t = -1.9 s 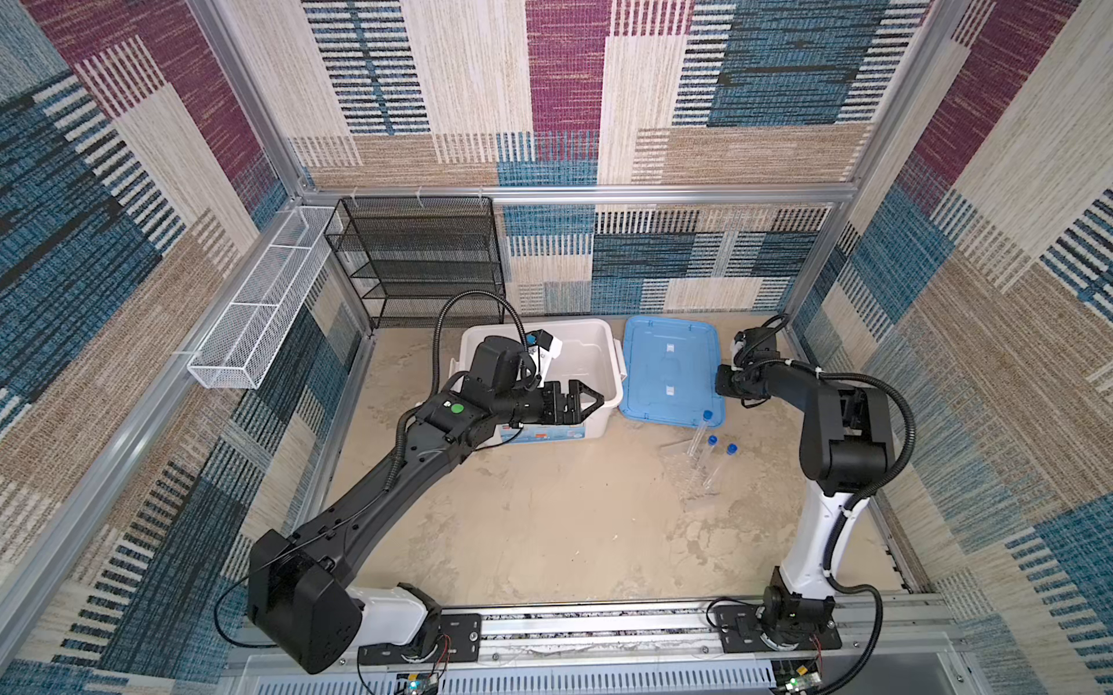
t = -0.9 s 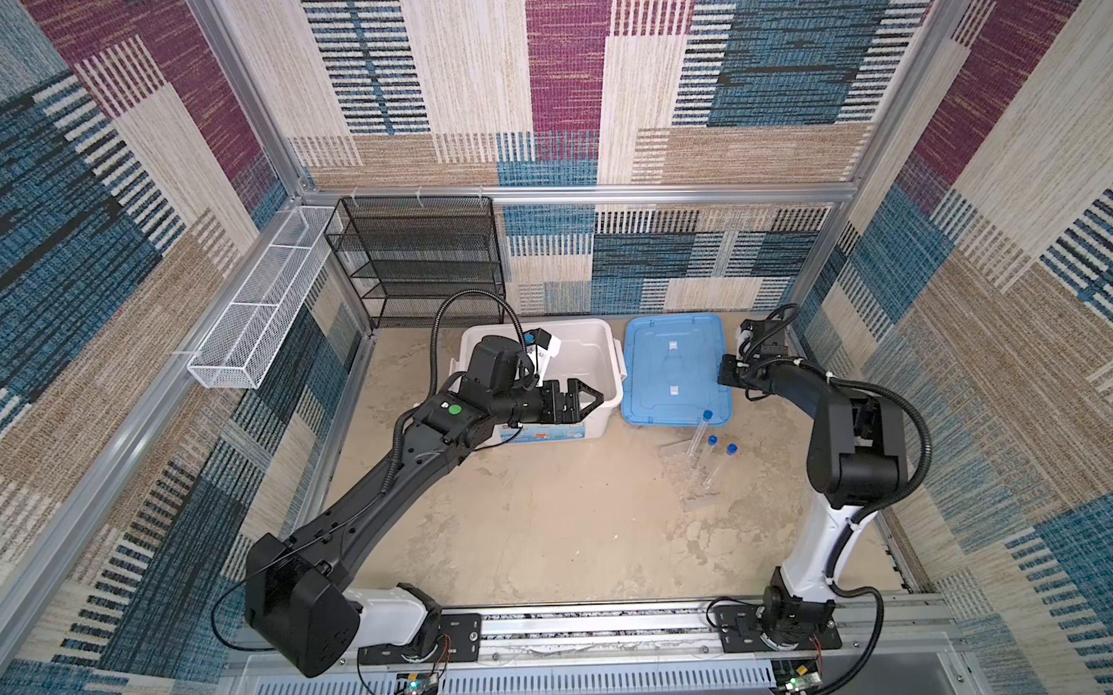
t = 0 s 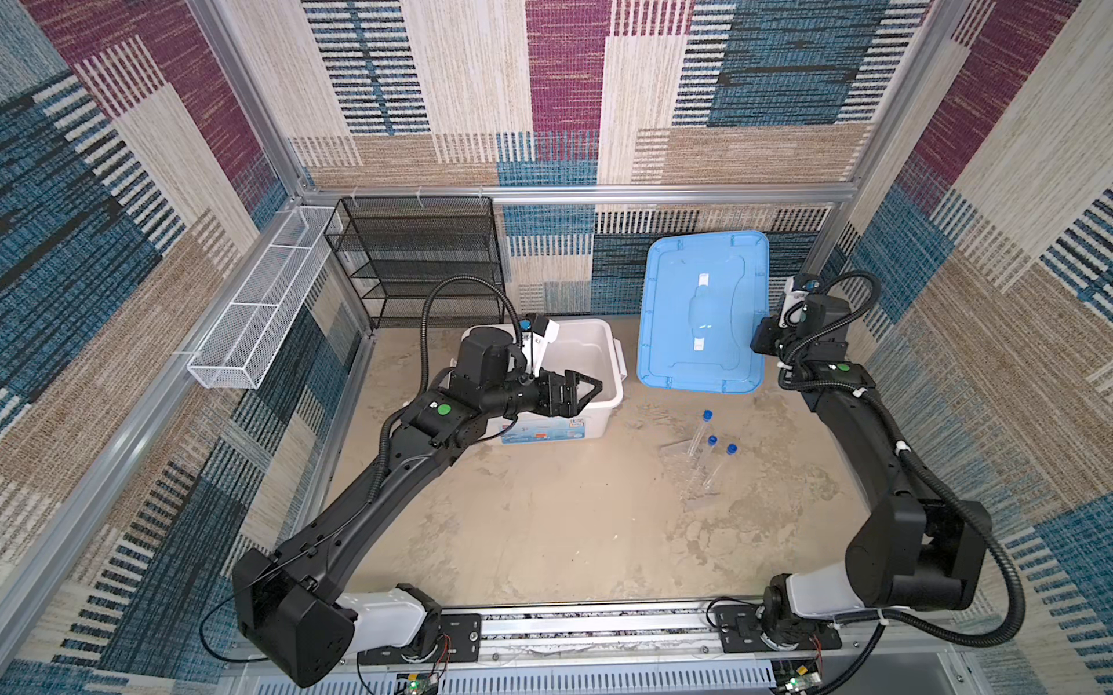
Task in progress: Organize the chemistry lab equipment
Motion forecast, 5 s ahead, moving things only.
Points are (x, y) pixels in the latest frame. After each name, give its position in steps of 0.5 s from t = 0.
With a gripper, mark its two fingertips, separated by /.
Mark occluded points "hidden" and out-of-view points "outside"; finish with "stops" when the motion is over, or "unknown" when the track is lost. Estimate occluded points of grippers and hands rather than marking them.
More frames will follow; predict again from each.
blue plastic lid: (703, 313) (676, 305) (648, 311) (606, 311) (556, 286) (543, 324) (543, 364) (541, 371) (539, 370) stops
robot's left gripper: (564, 380)/(600, 385) (570, 354)/(605, 365) (582, 348)/(604, 355) (578, 348)/(578, 348) (503, 314)/(507, 316) (504, 352)/(506, 356) (523, 377)/(525, 380) (535, 391)/(541, 406) (529, 400)/(540, 420) (517, 409)/(536, 429) (508, 411)/(531, 429)
robot's right gripper: (764, 320)/(767, 320) (758, 305)/(760, 305) (722, 309)/(724, 309) (691, 317)/(696, 316) (665, 282)/(693, 281) (625, 285)/(645, 289) (603, 325)/(625, 333) (603, 358)/(618, 366) (602, 370)/(615, 377) stops

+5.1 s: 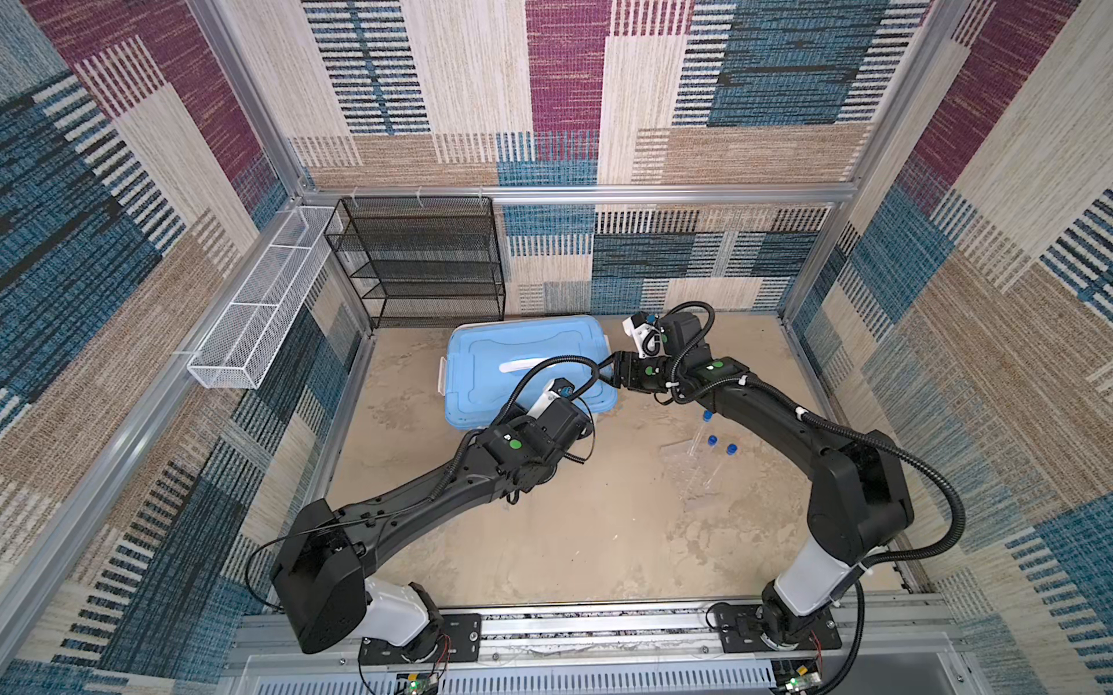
robot's left gripper: (506, 407)/(531, 425) (496, 404)/(522, 419) (493, 394)/(523, 406) (472, 369)/(503, 374) (447, 378)/(476, 381) (430, 366)/(460, 367) (421, 366)/(455, 368) (423, 363)/(455, 365) (405, 367)/(439, 363) (403, 384)/(438, 373) (400, 390)/(437, 375)
robot's right gripper: (592, 371)/(612, 375) (596, 367)/(615, 370) (617, 352)/(637, 355) (615, 351)/(632, 353) (614, 372)/(629, 374) (617, 367)/(637, 358) (605, 370)/(623, 360) (609, 369)/(626, 362) (609, 335)/(631, 329) (600, 350)/(623, 347) (593, 352)/(617, 349)

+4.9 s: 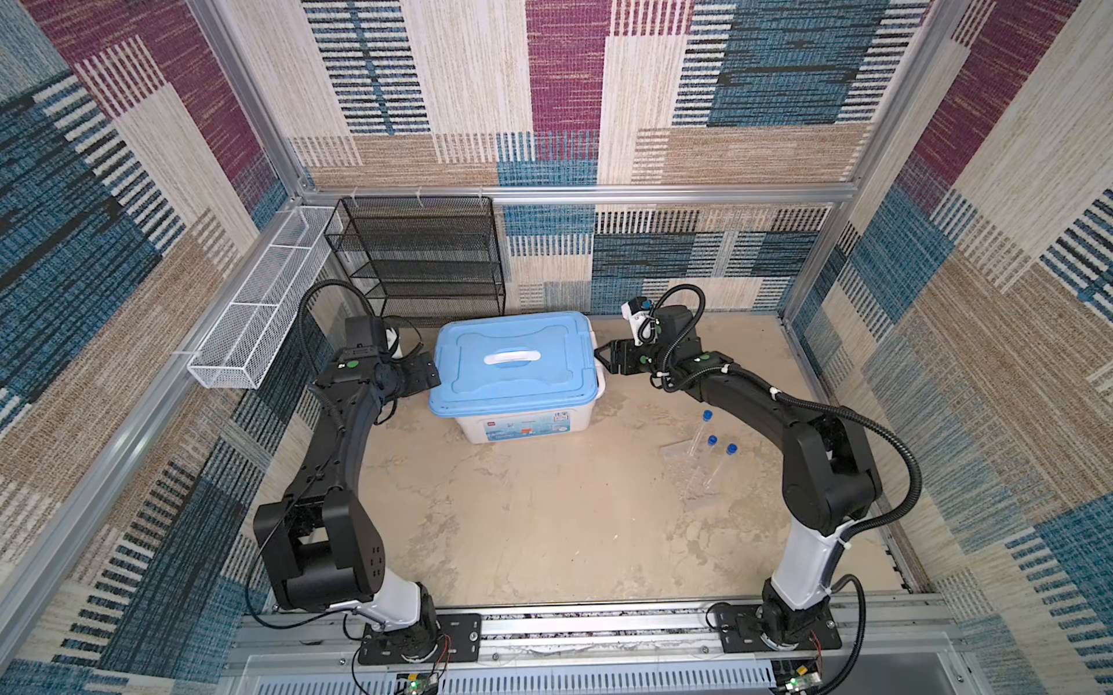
blue plastic lid: (513, 363) (508, 363) (510, 361) (507, 361) (506, 363) (515, 360) (525, 358) (533, 357) (540, 356) stops
white plastic storage bin: (522, 377) (517, 377) (517, 377) (517, 377) (517, 377) (522, 376) (530, 375) (537, 375) (540, 375) stops
robot's left gripper: (398, 387)/(437, 373) (410, 386)/(439, 370) (430, 385)/(442, 375) (424, 376)/(433, 368) (416, 390)/(425, 382) (432, 383)/(444, 373) (443, 386)/(455, 377) (450, 378)/(463, 369) (459, 381)/(473, 371) stops
robot's right gripper: (595, 353)/(619, 350) (590, 353)/(615, 350) (590, 353)/(615, 351) (590, 354)/(616, 352) (586, 347)/(613, 344) (597, 349)/(626, 349) (595, 340)/(622, 341) (606, 345)/(634, 347) (617, 347)/(643, 351) (624, 345)/(651, 350) (611, 357)/(637, 359)

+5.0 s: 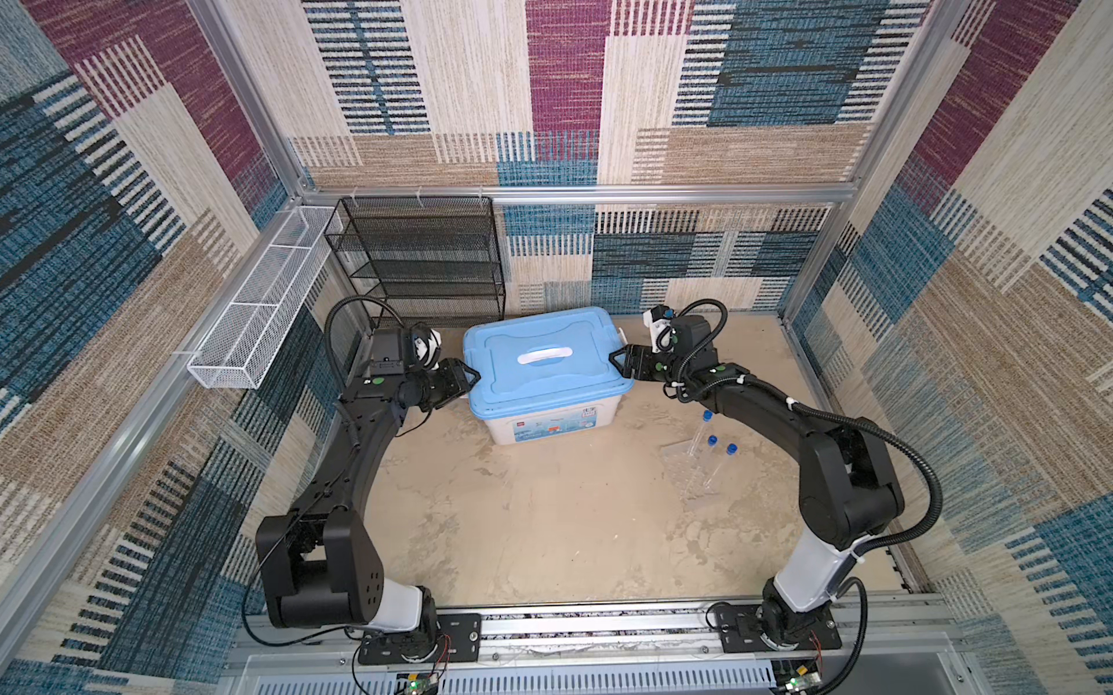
robot's left gripper: (462, 385)/(478, 375) (449, 386)/(479, 368) (470, 375)/(495, 363) (476, 372)/(498, 367) (472, 374)/(496, 369) (472, 376)/(496, 372) (469, 380)/(494, 375) (457, 371)/(496, 360) (408, 388)/(449, 370) (391, 435)/(432, 410) (390, 434)/(435, 418)
robot's right gripper: (611, 357)/(637, 359) (611, 359)/(636, 360) (609, 363)/(633, 364) (613, 368)/(638, 368) (624, 350)/(654, 354) (602, 362)/(627, 363) (591, 362)/(618, 361) (599, 357)/(637, 356) (695, 331)/(737, 339) (749, 367)/(791, 384) (743, 398)/(784, 413)

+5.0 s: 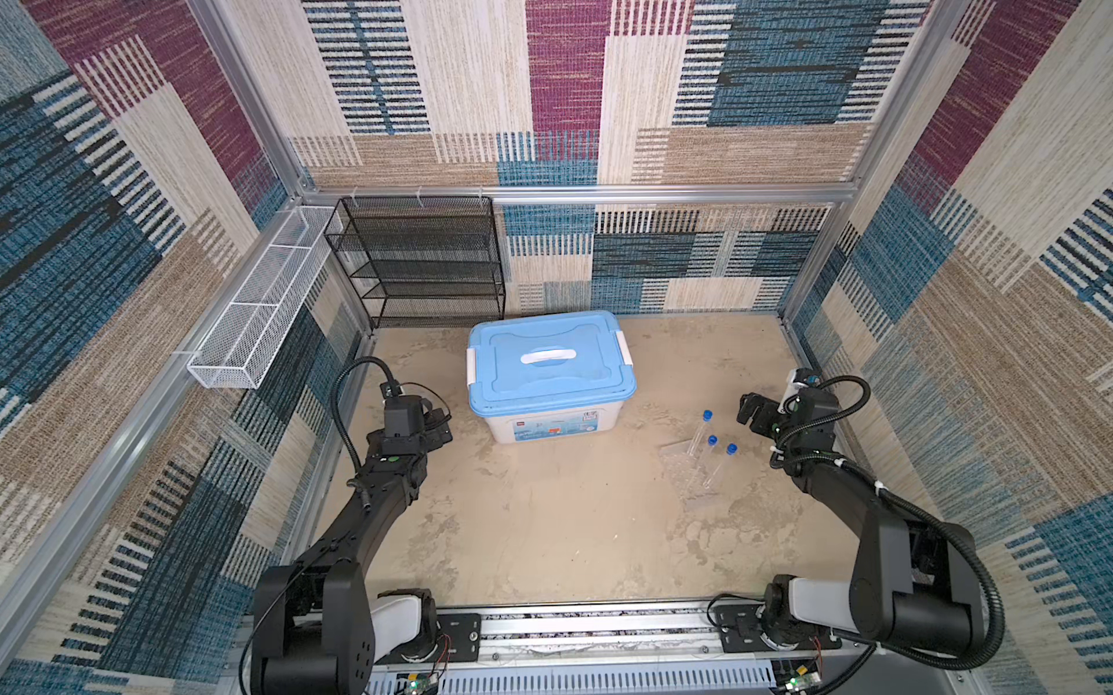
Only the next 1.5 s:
robot's left gripper: (390, 434)/(435, 418) (415, 428)/(456, 424) (425, 420)/(467, 420) (429, 416)/(469, 417)
robot's right gripper: (743, 398)/(784, 413) (724, 405)/(766, 411) (720, 404)/(764, 406) (714, 405)/(758, 404)

